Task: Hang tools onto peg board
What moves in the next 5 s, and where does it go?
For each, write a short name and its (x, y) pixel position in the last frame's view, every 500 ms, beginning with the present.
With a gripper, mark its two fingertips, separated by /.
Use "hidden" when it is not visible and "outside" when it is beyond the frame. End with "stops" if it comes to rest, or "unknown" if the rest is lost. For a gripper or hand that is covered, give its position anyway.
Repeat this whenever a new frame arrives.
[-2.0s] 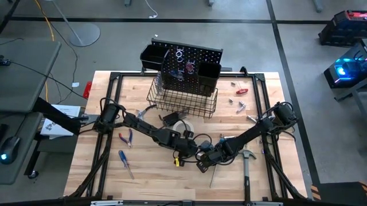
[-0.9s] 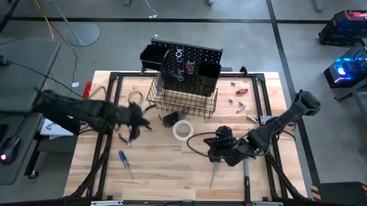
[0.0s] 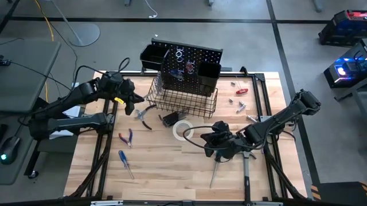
robot's left gripper: (143, 100)/(143, 100) (146, 97)/(146, 97) (145, 99)/(145, 99) (145, 96)/(145, 96) (145, 93)/(145, 93) (147, 89)/(148, 89) (145, 86)/(148, 90) (141, 77)/(145, 83) (145, 83)/(146, 86) (148, 81)/(149, 88) (151, 83)/(152, 87)

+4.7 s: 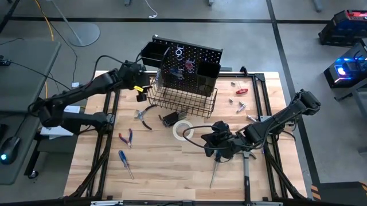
robot's left gripper: (151, 80)/(152, 86) (151, 84)/(151, 84) (151, 84)/(151, 84) (154, 85)/(154, 85) (154, 86)/(154, 86) (153, 93)/(153, 93) (157, 93)/(157, 93) (156, 85)/(156, 85) (155, 81)/(155, 81) (148, 90)/(148, 90) (145, 107)/(145, 107)
robot's right gripper: (201, 136)/(201, 136) (201, 136)/(201, 136) (201, 136)/(201, 136) (202, 136)/(202, 136) (202, 136)/(202, 136) (202, 137)/(202, 137) (202, 136)/(202, 136) (202, 136)/(202, 136) (202, 136)/(202, 136) (202, 137)/(202, 137) (199, 128)/(199, 128)

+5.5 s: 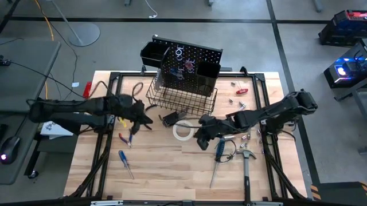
black hex key set: (173, 118) (173, 118) (173, 118) (171, 118) (167, 121) (152, 131) (155, 130) stops
robot's left gripper: (152, 122)/(152, 122) (162, 125)/(162, 128) (162, 116)/(160, 124) (162, 112)/(160, 120) (157, 127)/(157, 128) (144, 143)/(144, 143) (144, 144)/(144, 144) (151, 128)/(148, 132) (153, 122)/(150, 128) (150, 117)/(148, 123) (157, 114)/(155, 120)
robot's right gripper: (194, 137)/(195, 135) (188, 137)/(190, 128) (185, 122)/(190, 114) (186, 123)/(191, 115) (186, 123)/(191, 115) (186, 123)/(191, 115) (185, 123)/(190, 115) (184, 126)/(189, 118) (180, 110)/(182, 107) (180, 107)/(180, 107) (179, 114)/(179, 114)

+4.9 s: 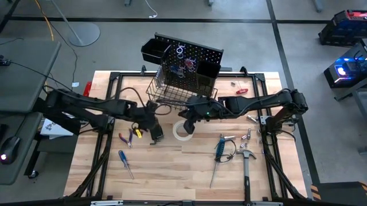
black hex key set: (155, 130) (155, 130) (155, 130) (156, 132) (158, 133) (154, 137) (148, 140) (148, 140) (152, 137) (154, 137) (159, 133)
robot's left gripper: (156, 118)/(153, 123) (158, 116)/(155, 122) (160, 119)/(154, 128) (159, 126)/(152, 134) (159, 130)/(152, 137) (156, 132)/(151, 141) (150, 131)/(143, 140) (148, 135)/(140, 142) (153, 131)/(149, 141) (154, 132)/(150, 142) (159, 129)/(158, 139)

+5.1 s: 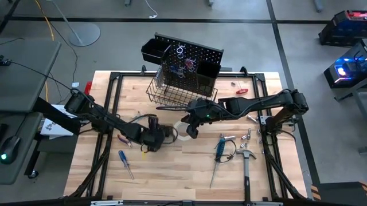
black hex key set: (161, 133) (158, 134) (156, 137) (155, 139) (167, 155) (173, 167) (176, 168) (176, 168) (174, 166) (175, 163) (167, 140)
robot's left gripper: (159, 129)/(159, 136) (156, 138)/(156, 138) (151, 140)/(151, 140) (146, 132)/(146, 132) (166, 145)/(166, 145) (164, 146)/(164, 146) (158, 156)/(158, 156) (159, 157)/(159, 157) (159, 166)/(159, 166) (156, 166)/(156, 166) (143, 133)/(143, 133)
robot's right gripper: (181, 120)/(181, 120) (182, 121)/(182, 121) (183, 132)/(183, 132) (177, 142)/(177, 142) (186, 154)/(186, 154) (184, 167)/(183, 159) (190, 166)/(184, 157) (189, 166)/(182, 158) (188, 164)/(185, 159) (186, 159)/(186, 159) (180, 148)/(180, 148)

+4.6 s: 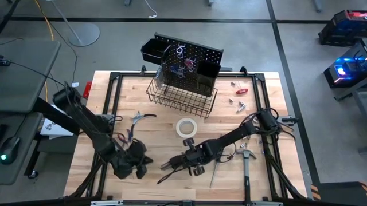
black hex key set: (175, 162) (165, 134) (172, 105) (188, 93) (194, 93) (196, 94) stops
white tape roll: (186, 128) (186, 128) (186, 128) (186, 128) (186, 128) (186, 128) (186, 128) (186, 128) (187, 128) (189, 127) (188, 121)
robot's left gripper: (153, 161)/(153, 161) (142, 129)/(142, 129) (139, 121)/(139, 121) (139, 122)/(139, 122) (139, 122)/(139, 122) (139, 122)/(139, 122) (139, 122)/(139, 122) (139, 122)/(139, 122) (139, 126)/(139, 126) stops
robot's right gripper: (188, 157)/(188, 157) (177, 143)/(177, 142) (194, 100)/(194, 99) (202, 97)/(202, 97) (203, 98)/(204, 94) (201, 99)/(203, 93) (192, 112)/(193, 105) (183, 140)/(183, 133) (183, 140)/(183, 130) (193, 140)/(194, 135) (182, 125)/(182, 122)

